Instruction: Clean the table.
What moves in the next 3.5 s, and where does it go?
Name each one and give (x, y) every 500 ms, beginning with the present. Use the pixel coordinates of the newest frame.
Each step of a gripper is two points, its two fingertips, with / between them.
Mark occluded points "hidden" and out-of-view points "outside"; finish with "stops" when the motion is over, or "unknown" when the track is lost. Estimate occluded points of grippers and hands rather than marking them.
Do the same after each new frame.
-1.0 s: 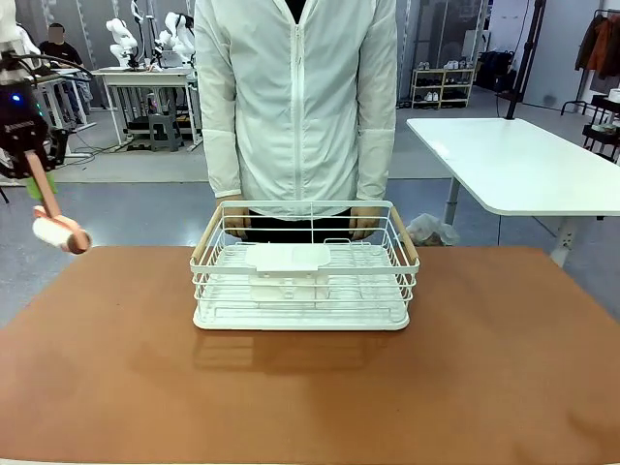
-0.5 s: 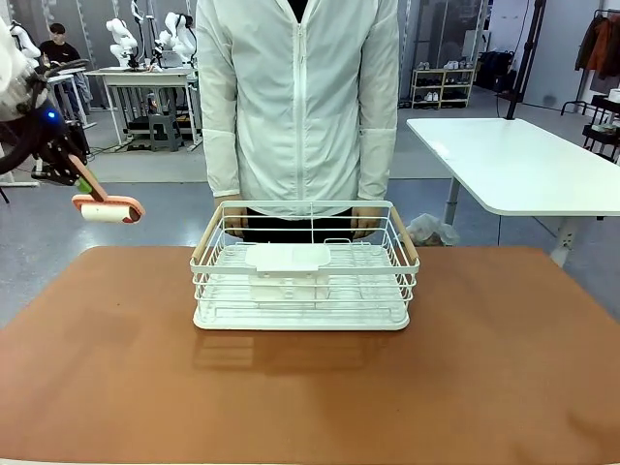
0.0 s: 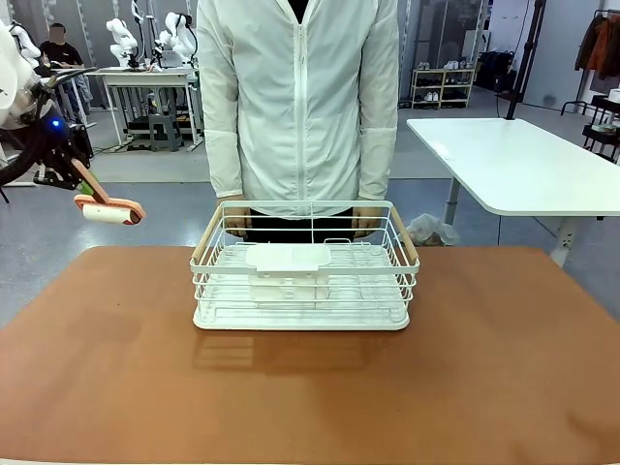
pink lint roller: (105, 201) (119, 220) (127, 241) (129, 263) (129, 280) (128, 289) (127, 297) (127, 297)
robot's left gripper: (93, 184)/(88, 192) (104, 192)/(100, 200) (115, 228)/(111, 236) (119, 253)/(115, 261) (125, 250)/(108, 278) (116, 247)/(98, 275) (106, 232)/(78, 266) (106, 235)/(78, 269)

